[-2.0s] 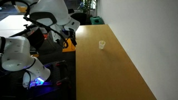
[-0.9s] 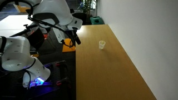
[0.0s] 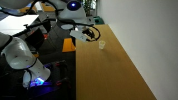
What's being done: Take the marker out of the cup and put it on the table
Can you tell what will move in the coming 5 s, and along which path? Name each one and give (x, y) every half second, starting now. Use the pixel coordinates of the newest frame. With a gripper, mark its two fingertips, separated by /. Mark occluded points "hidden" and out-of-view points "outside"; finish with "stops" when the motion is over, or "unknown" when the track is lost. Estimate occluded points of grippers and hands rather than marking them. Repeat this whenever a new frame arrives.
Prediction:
gripper: (92, 38)/(84, 35) (92, 38)/(85, 35) (96, 38)/(87, 36) (98, 36)/(89, 36) (98, 38)/(90, 38) (98, 37)/(91, 38) (100, 37)/(92, 38) (100, 37)/(93, 38) (102, 37)/(95, 38) (102, 39)/(95, 39) (101, 39)/(95, 39)

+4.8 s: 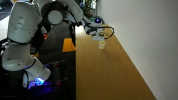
gripper: (101, 39)/(95, 39) (101, 39)/(95, 39) (101, 40)/(95, 40) (101, 41)/(95, 41) (102, 40)/(98, 40) (103, 41)/(98, 40) (103, 41)/(99, 41) (103, 41)/(100, 41) (103, 41)/(100, 41) (104, 42)/(100, 42) (104, 43)/(101, 42)

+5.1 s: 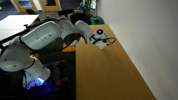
yellow marker: (102, 45) (102, 45) (102, 45) (102, 44) (102, 44) (102, 44) (102, 43) (102, 40) (105, 41) (106, 44) (103, 50)
gripper: (104, 43)/(101, 43) (103, 43)/(102, 43) (103, 43)/(102, 43) (104, 43)/(102, 43) (103, 43)/(102, 43) (102, 41)/(101, 41) (102, 38)/(101, 38) (102, 35)/(101, 35) (107, 34)/(106, 35) (107, 41)/(106, 41) (104, 47)/(103, 47)

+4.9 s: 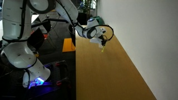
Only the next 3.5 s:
yellow marker: (103, 48) (101, 53) (99, 56) (97, 58) (97, 59) stops
gripper: (105, 45)/(103, 45) (104, 51)/(102, 51) (101, 55)/(100, 54) (99, 57)/(98, 56) (99, 58)/(98, 57) (101, 57)/(97, 54) (100, 50)/(95, 47) (99, 46)/(94, 43)

